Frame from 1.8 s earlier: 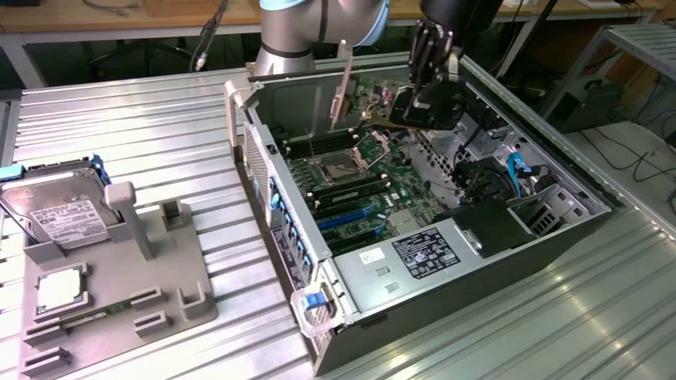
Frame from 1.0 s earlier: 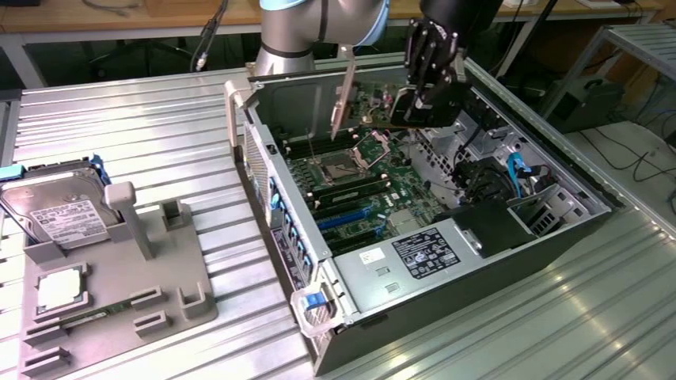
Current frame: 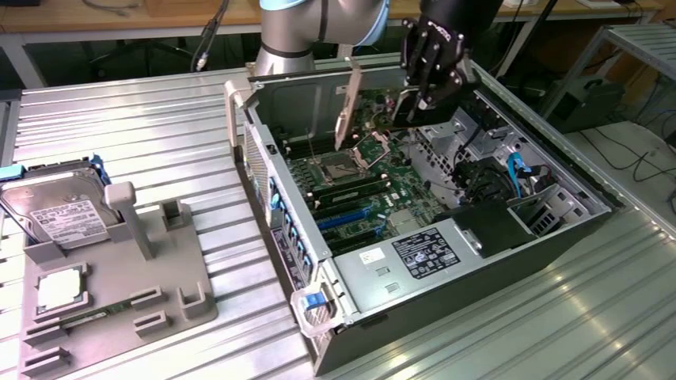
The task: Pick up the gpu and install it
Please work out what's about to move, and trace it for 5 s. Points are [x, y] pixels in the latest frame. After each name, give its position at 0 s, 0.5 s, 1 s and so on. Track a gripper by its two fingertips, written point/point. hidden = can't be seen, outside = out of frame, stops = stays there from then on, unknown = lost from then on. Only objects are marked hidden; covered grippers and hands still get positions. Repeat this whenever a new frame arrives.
graphics card with metal bracket: [401, 107] [401, 109] [397, 114] [394, 118] [391, 122] [389, 125] [387, 126] [383, 132] [379, 138] [376, 141] [373, 144]
gripper: [408, 108]/[414, 118] [408, 110]/[414, 119] [405, 115]/[411, 125] [402, 119]/[408, 129] [400, 123]/[406, 133] [399, 124]/[406, 134] [397, 127]/[403, 136] [391, 130]/[398, 139] [387, 136]/[394, 145] [384, 138]/[391, 147] [380, 142]/[386, 151]

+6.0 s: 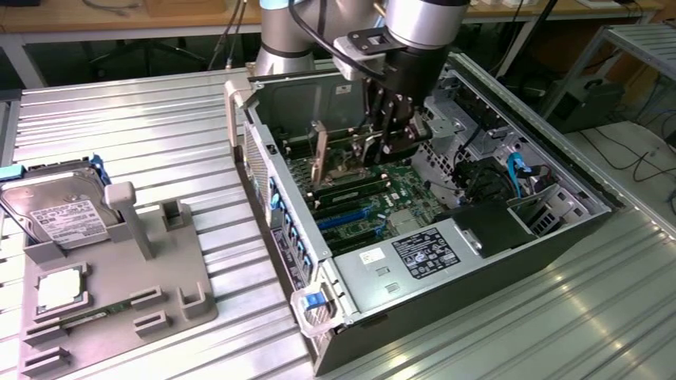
graphics card with metal bracket: [368, 151] [364, 155] [361, 160] [358, 166] [360, 170] [360, 175] [355, 178] [353, 182] [352, 186] [351, 189] [349, 191]
gripper: [375, 149]/[381, 158] [373, 152]/[379, 162] [370, 157]/[376, 166] [367, 162]/[373, 172] [368, 168]/[373, 178] [370, 174]/[375, 184] [365, 179]/[370, 188] [361, 183]/[366, 193] [359, 187]/[364, 196] stops

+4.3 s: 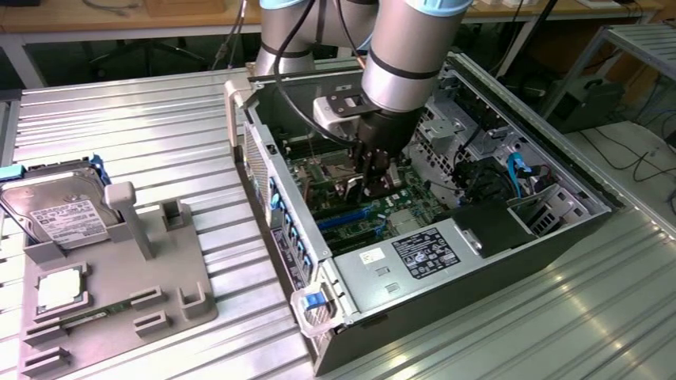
graphics card with metal bracket: [352, 188] [350, 190] [348, 193] [347, 195] [346, 197] [346, 199] stops
gripper: [358, 188]/[364, 197] [357, 189]/[362, 199] [357, 191]/[361, 201] [355, 194]/[360, 203] [354, 196]/[359, 206] [352, 198]/[357, 207] [351, 201]/[356, 210] stops

